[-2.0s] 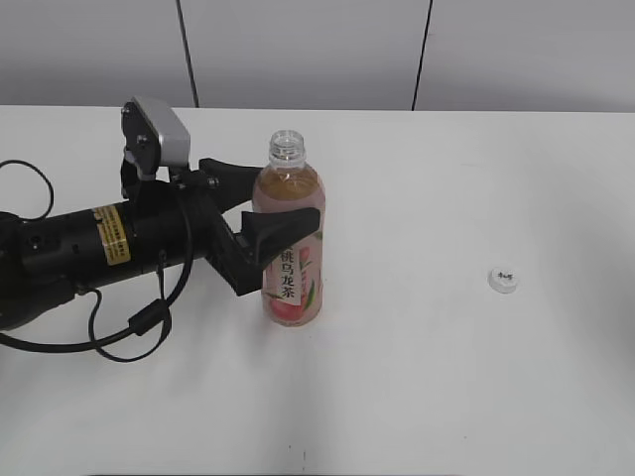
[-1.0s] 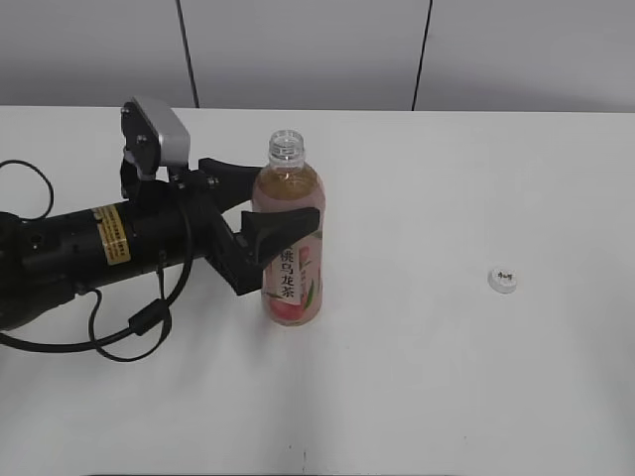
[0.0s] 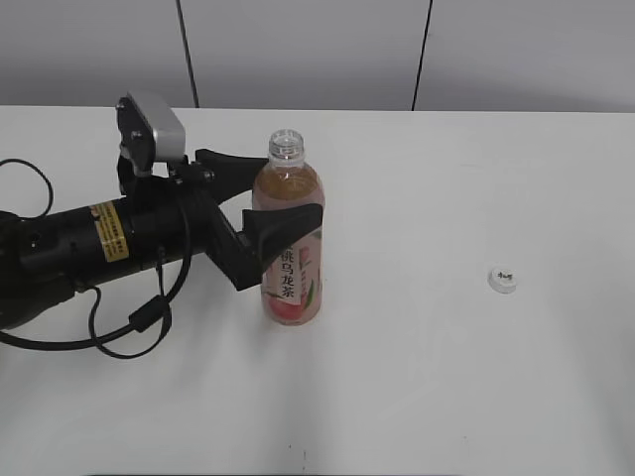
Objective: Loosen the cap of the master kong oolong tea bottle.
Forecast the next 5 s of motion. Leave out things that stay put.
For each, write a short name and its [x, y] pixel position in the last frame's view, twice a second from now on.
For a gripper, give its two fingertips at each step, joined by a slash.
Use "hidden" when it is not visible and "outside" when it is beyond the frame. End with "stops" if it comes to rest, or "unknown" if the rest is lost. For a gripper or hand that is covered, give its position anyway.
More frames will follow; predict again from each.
robot's left gripper: [286, 175]/[314, 210] [285, 170]/[316, 207] [285, 170]/[316, 207] [282, 167]/[314, 203] [280, 144]/[313, 181] [279, 133]/[312, 171] [278, 125]/[312, 163] [257, 73]/[297, 111] [200, 15]/[247, 49] [170, 41]/[215, 71] [185, 111]/[224, 142]

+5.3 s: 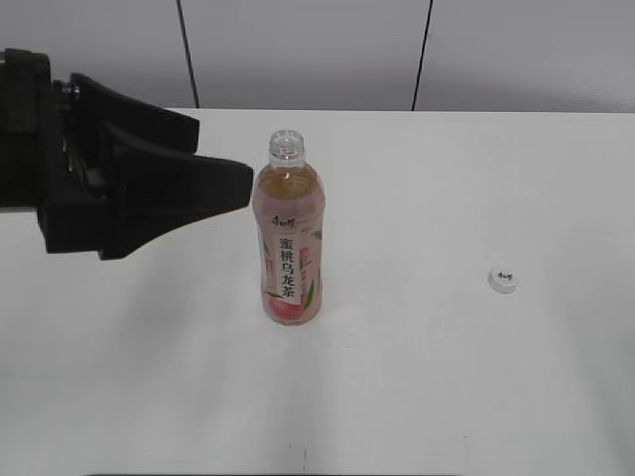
robot's left gripper: [200, 143]/[232, 182] [171, 151]/[203, 191] [170, 84]/[204, 113] [96, 48]/[149, 58] [22, 107]/[87, 123] outside outside stops

